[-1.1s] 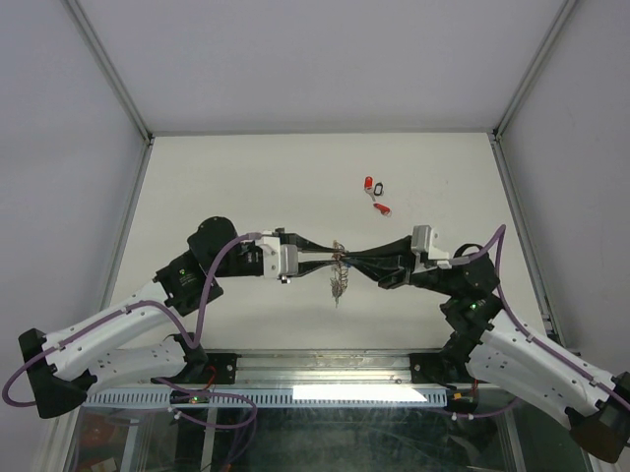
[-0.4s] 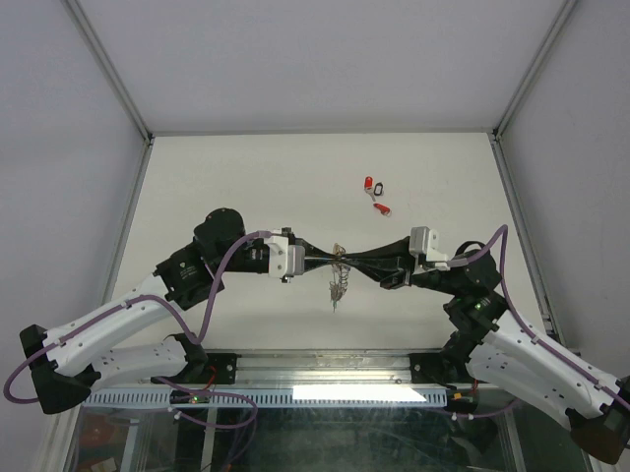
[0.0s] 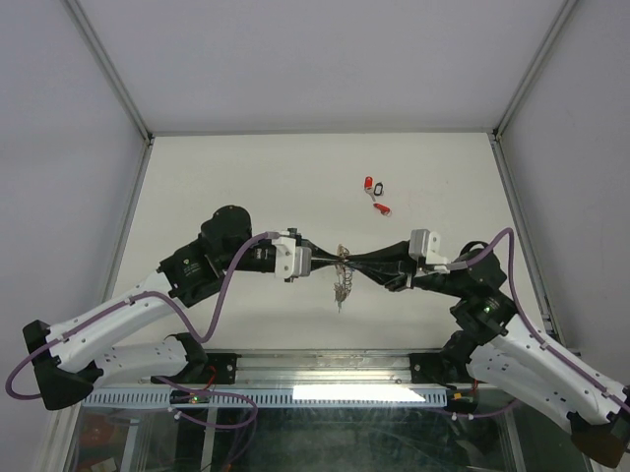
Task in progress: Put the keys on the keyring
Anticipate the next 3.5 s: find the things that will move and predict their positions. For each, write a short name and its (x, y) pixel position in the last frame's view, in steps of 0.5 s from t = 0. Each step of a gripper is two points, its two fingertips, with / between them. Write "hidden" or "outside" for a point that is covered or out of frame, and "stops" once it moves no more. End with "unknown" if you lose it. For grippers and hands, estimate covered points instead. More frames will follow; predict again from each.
large keyring with colored keys: (343, 276) (338, 278) (334, 280) (329, 277) (324, 273) stops
robot's left gripper: (344, 259)/(344, 261) (341, 258)/(341, 260) (335, 256)/(335, 258) (323, 245)/(324, 247) (314, 233)/(314, 235) (249, 196)/(270, 199) (193, 200)/(226, 193) (173, 218)/(208, 206)
robot's right gripper: (345, 259)/(345, 257) (351, 257)/(352, 254) (360, 236)/(362, 233) (362, 233)/(364, 230) (359, 232)/(368, 222) (362, 225)/(389, 219) (409, 209)/(436, 220) (422, 225)/(452, 232)

